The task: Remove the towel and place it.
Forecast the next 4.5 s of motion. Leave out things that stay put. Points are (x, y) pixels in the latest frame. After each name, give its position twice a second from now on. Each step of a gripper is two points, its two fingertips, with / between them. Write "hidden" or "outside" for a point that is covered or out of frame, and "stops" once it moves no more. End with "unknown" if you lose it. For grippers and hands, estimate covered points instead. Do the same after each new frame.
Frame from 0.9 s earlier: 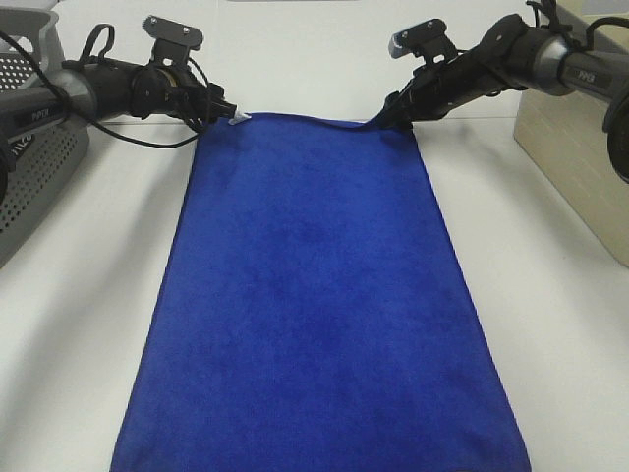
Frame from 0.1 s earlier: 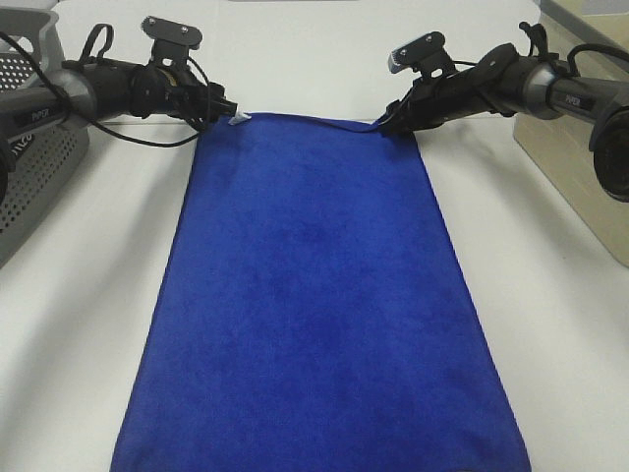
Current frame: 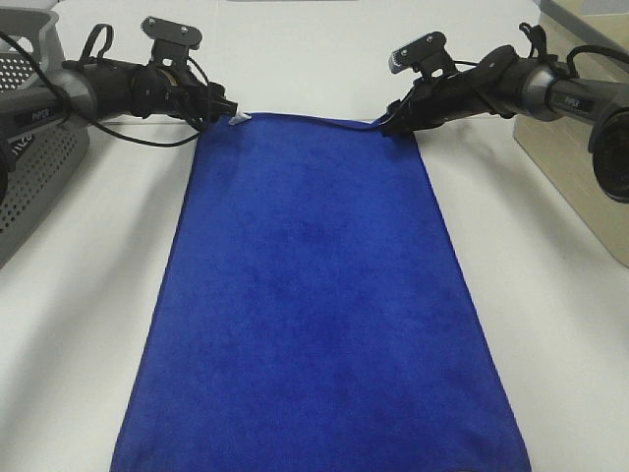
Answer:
left gripper: (237, 107)/(230, 115) (238, 106)/(231, 114) (237, 105)/(229, 114) (221, 82)/(207, 103) outside outside outside outside outside outside
right gripper: (382, 134)/(379, 122) (385, 122)/(388, 110) (390, 105)/(396, 96) (387, 52)/(433, 48) outside outside outside outside outside outside

